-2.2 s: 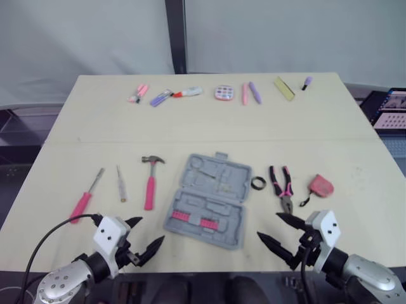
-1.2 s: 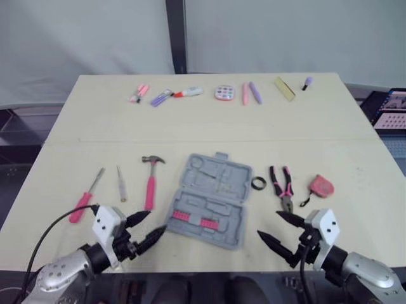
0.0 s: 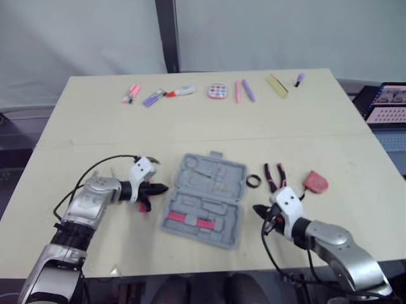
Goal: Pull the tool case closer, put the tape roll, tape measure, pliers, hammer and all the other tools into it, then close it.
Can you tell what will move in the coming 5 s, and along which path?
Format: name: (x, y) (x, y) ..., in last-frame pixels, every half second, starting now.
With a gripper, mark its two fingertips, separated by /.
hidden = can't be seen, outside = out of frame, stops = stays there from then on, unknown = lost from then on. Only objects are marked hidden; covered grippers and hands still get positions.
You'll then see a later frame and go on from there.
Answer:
grey tool case: (205, 200) (205, 201) (205, 203) (207, 215) (210, 227) (210, 232) (211, 236) (211, 239) stops
left gripper: (168, 187)/(169, 189) (173, 187)/(174, 189) (178, 188)/(180, 190) (178, 203)/(179, 205) (178, 217)/(178, 219) (177, 224)/(178, 226) (177, 228)/(177, 230) (177, 232)/(177, 234) (177, 232)/(177, 234) (177, 232)/(177, 234) (165, 228)/(166, 230)
right gripper: (253, 206)/(252, 208) (245, 204)/(245, 206) (237, 203)/(237, 205) (240, 213)/(239, 214) (242, 223)/(241, 224) (243, 227)/(242, 228) (243, 229)/(242, 230) (243, 231)/(242, 232) (243, 231)/(242, 232) (243, 230)/(242, 232) (251, 229)/(251, 230)

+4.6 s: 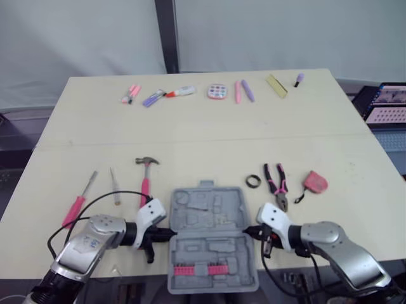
black tape roll: (253, 181) (255, 182) (254, 181) (258, 183) (258, 183) (258, 183) (258, 183) (257, 182) (256, 185) (241, 188) (217, 190)
left gripper: (177, 232)/(177, 234) (162, 227)/(163, 229) (147, 221)/(151, 227) (133, 224)/(146, 248) (145, 219)/(159, 250) (158, 214)/(172, 247) (158, 215)/(173, 247) (158, 214)/(173, 246) (159, 213)/(175, 244) (151, 216)/(168, 245) (137, 221)/(156, 248)
right gripper: (243, 230)/(242, 232) (254, 228)/(253, 230) (266, 222)/(263, 230) (276, 221)/(267, 244) (279, 207)/(270, 235) (272, 189)/(264, 215) (260, 180)/(255, 204) (257, 180)/(252, 203) (255, 185)/(252, 196) (239, 189)/(237, 193) (215, 191)/(213, 195)

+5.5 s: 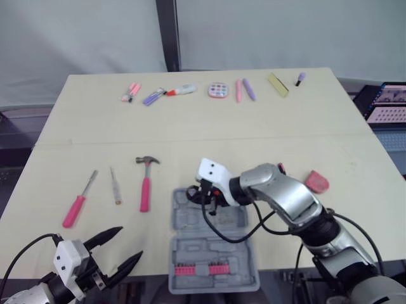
black tape roll: (193, 193) (187, 194) (181, 195) (177, 196) (178, 197) stops
left gripper: (123, 227)/(143, 251) (125, 220)/(146, 244) (127, 214)/(149, 237) (128, 211)/(150, 234) (128, 212)/(150, 235) (127, 212)/(149, 235) (130, 214)/(152, 237) (133, 214)/(155, 237) (135, 212)/(158, 235) (138, 211)/(161, 234) (134, 207)/(155, 234)
right gripper: (191, 193)/(189, 198) (185, 194)/(183, 199) (179, 196)/(177, 200) (175, 197)/(173, 203) (175, 198)/(172, 206) (174, 193)/(172, 203) (173, 195)/(171, 202) (173, 196)/(171, 202) (173, 197)/(172, 202) (174, 196)/(172, 203) (180, 177)/(176, 186)

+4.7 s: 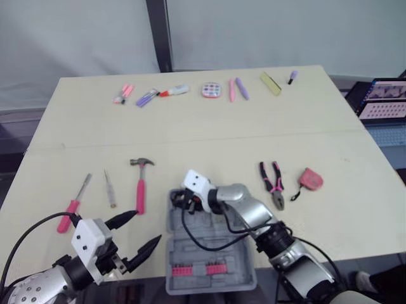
pink tape measure: (310, 180) (313, 181) (315, 182) (318, 184) (317, 183) (317, 183) (315, 181) (312, 180) (312, 180) (313, 181) (308, 198)
left gripper: (138, 211)/(162, 234) (134, 212)/(153, 238) (132, 220)/(149, 247) (138, 221)/(153, 250) (154, 216)/(166, 249) (171, 211)/(179, 248) (169, 215)/(178, 250) (167, 215)/(178, 250) (167, 212)/(179, 246) (170, 209)/(184, 243) (172, 213)/(184, 248)
right gripper: (174, 194)/(172, 203) (210, 187)/(206, 196) (265, 211)/(258, 225) (288, 219)/(274, 237) (305, 207)/(285, 217) (322, 195)/(296, 196) (314, 195)/(294, 194) (307, 191)/(292, 188) (301, 188)/(296, 188) (303, 189)/(300, 189) (306, 211)/(303, 211)

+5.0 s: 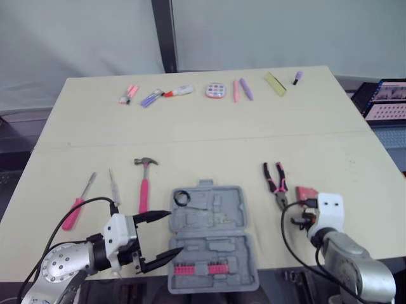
pink tape measure: (308, 198) (303, 215) (302, 224) (301, 232) (301, 232) (301, 232) (302, 232) (302, 232) (303, 232) (303, 233) (301, 221)
left gripper: (172, 213)/(184, 248) (173, 215)/(185, 251) (175, 219)/(186, 255) (176, 222)/(186, 260) (176, 224)/(185, 262) (176, 224)/(185, 262) (178, 224)/(185, 263) (181, 222)/(186, 263) (182, 225)/(185, 268) (182, 227)/(185, 269) (182, 224)/(186, 266)
right gripper: (306, 211)/(303, 211) (301, 232)/(298, 232) (302, 241)/(298, 241) (302, 250)/(298, 250) (303, 250)/(296, 251) (312, 251)/(290, 255) (328, 247)/(301, 261) (310, 222)/(304, 250) (302, 215)/(304, 245) (300, 218)/(304, 248) (298, 207)/(300, 236)

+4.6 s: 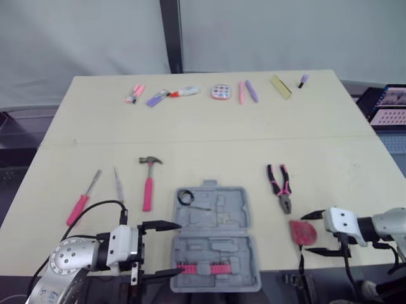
pink tape measure: (303, 233) (300, 218) (297, 204) (289, 193) (263, 196) (237, 199) (235, 197) (231, 196) stops
left gripper: (182, 227)/(185, 269) (182, 224)/(186, 265) (183, 220)/(188, 261) (181, 217)/(187, 256) (174, 212)/(183, 247) (167, 206)/(178, 239) (167, 206)/(178, 239) (166, 208)/(177, 241) stops
right gripper: (300, 219)/(304, 249) (297, 204)/(300, 233) (295, 190)/(295, 217) (287, 180)/(287, 205) (262, 184)/(262, 208) (236, 187)/(237, 210) (233, 185)/(233, 207) (230, 183)/(230, 205) (228, 182)/(229, 205) (228, 178)/(230, 206) (228, 174)/(231, 206)

